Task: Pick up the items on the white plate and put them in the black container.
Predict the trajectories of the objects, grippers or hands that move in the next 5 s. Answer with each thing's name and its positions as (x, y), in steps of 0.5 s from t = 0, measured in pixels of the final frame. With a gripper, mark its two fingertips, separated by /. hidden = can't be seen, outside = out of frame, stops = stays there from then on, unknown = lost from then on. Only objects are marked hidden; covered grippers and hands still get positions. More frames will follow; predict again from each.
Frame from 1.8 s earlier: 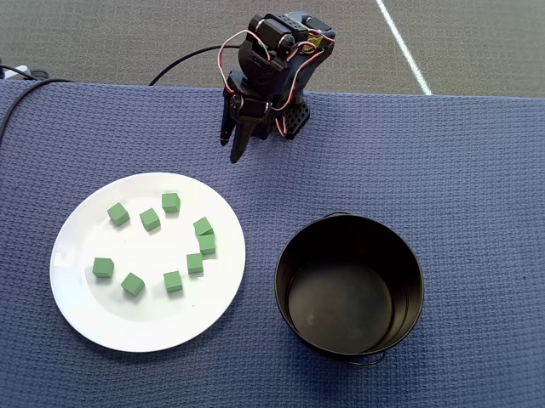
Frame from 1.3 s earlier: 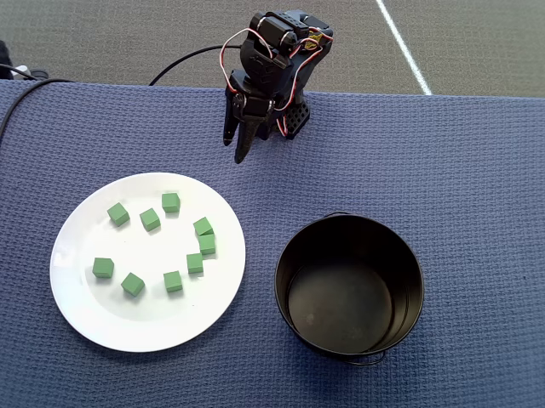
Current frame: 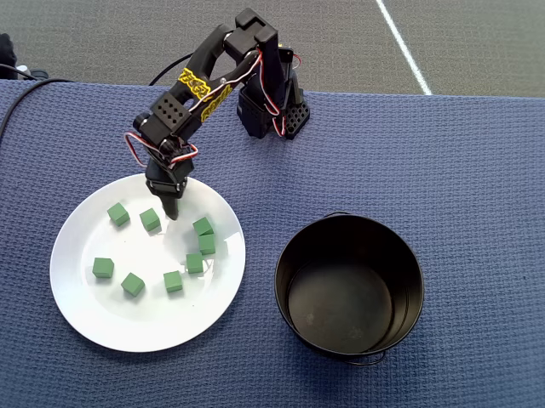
green cube: (170, 202) (170, 201) (166, 196) (188, 206) (257, 232) (313, 235) (322, 277) (325, 303) stops
black robot gripper: (173, 219)/(173, 196) (172, 214)/(172, 195) (164, 204)/(167, 190) (189, 214)/(188, 200) (266, 240)/(254, 225) (326, 242)/(307, 228) (325, 254)/(302, 235) (235, 259)/(232, 231) (172, 244)/(195, 214) (164, 227)/(205, 202) (178, 237)/(213, 215)

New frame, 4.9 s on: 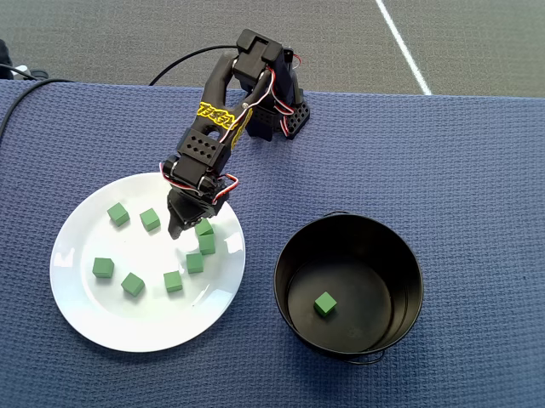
green cube: (203, 227) (207, 227) (237, 229) (327, 271) (379, 323) (370, 330) stops
green cube: (207, 245) (207, 245) (207, 245) (207, 245) (207, 245) (207, 245) (207, 245) (206, 243) (221, 236) (283, 262) (339, 316)
black robot gripper: (174, 238)/(213, 214) (197, 232)/(215, 220) (232, 234)/(239, 219) (317, 260)/(297, 241) (300, 271)/(275, 244) (222, 252)/(207, 223) (224, 254)/(200, 230) (218, 256)/(199, 235) (231, 243)/(218, 228) (300, 251)/(282, 235) (342, 276)/(313, 257)

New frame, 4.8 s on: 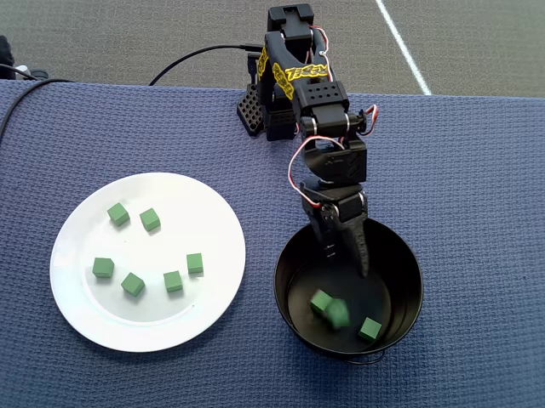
green cube: (336, 313) (343, 322) (349, 331) (356, 340) stops
green cube: (195, 263) (195, 263) (195, 263) (195, 263) (195, 263) (195, 256) (298, 245) (328, 294) (347, 323) stops
black robot gripper: (364, 275)/(331, 258) (309, 278)/(286, 255) (253, 281)/(242, 253) (197, 285)/(197, 251) (196, 275)/(196, 255) (195, 262)/(196, 248) (308, 247)/(293, 233) (273, 241)/(266, 221) (217, 257)/(220, 228) (165, 289)/(172, 255) (163, 296)/(169, 263)

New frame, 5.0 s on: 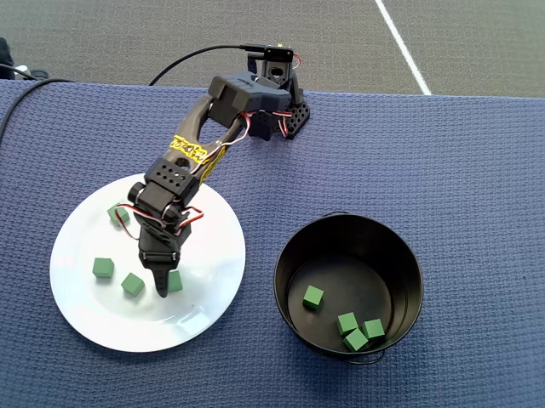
green cube: (173, 281) (172, 281) (183, 266) (222, 238) (336, 259) (360, 297) (364, 302) stops
black robot gripper: (163, 297)/(169, 263) (166, 295)/(171, 266) (181, 275)/(184, 258) (223, 246)/(221, 227) (348, 264)/(330, 249) (368, 277)/(333, 256) (200, 226)/(203, 197) (180, 225)/(164, 192) (173, 230)/(150, 198) (161, 236)/(144, 204) (157, 235)/(143, 204)

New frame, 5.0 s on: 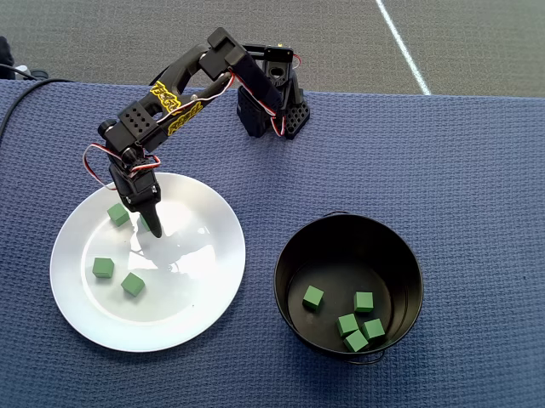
green cube: (150, 219) (146, 211) (146, 213) (304, 240) (348, 284) (337, 282) stops
green cube: (118, 214) (118, 214) (118, 214) (118, 214) (118, 214) (118, 214) (118, 214) (118, 214) (121, 213) (155, 208) (266, 214)
black robot gripper: (158, 236)/(143, 204) (143, 220)/(145, 203) (140, 222)/(147, 205) (298, 240)/(295, 226) (351, 293)/(338, 275) (258, 215)/(260, 190) (87, 199)/(148, 185) (87, 213)/(141, 197) (107, 218)/(142, 203) (146, 215)/(163, 205) (267, 216)/(265, 205)

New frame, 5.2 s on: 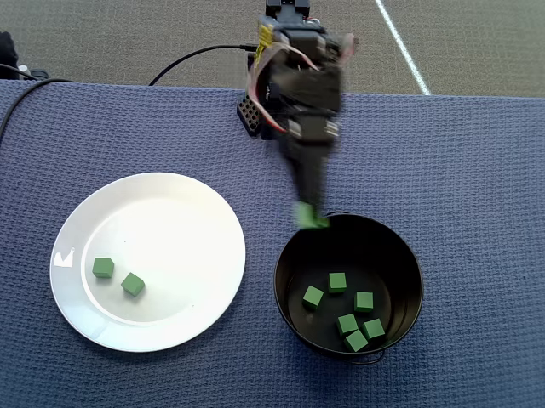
green cube: (313, 298) (312, 296) (308, 291) (308, 291) (308, 291) (308, 291) (308, 291) (308, 291) (308, 291) (308, 289) (306, 286)
green cube: (356, 342) (355, 341) (349, 336) (349, 336) (349, 336) (349, 336) (349, 336) (349, 336) (349, 336) (348, 334) (346, 331)
green cube: (347, 325) (346, 324) (341, 319) (341, 319) (341, 319) (341, 319) (341, 319) (341, 319) (341, 319) (341, 317) (339, 314)
green cube: (337, 282) (337, 281) (334, 276) stops
green cube: (310, 216) (350, 273) (356, 265) (356, 265) (356, 265) (356, 265) (356, 265) (356, 265) (356, 265) (356, 265) (357, 260)
green cube: (133, 285) (133, 285) (133, 285) (133, 285) (133, 285) (134, 283) (139, 277) (197, 259) (334, 226) (345, 258) (348, 276)
black pot: (348, 286) (348, 285) (344, 280) (344, 280) (344, 280) (344, 280) (344, 280) (344, 280) (344, 280) (343, 278) (342, 275)
black robot gripper: (315, 216)/(306, 205) (359, 280)/(337, 257) (330, 270)/(307, 253) (250, 279)/(249, 255) (171, 287)/(190, 256) (111, 293)/(144, 259) (127, 285)/(147, 264) (192, 266)/(198, 252) (339, 228)/(322, 221) (354, 266)/(336, 252) (310, 261)/(294, 241)

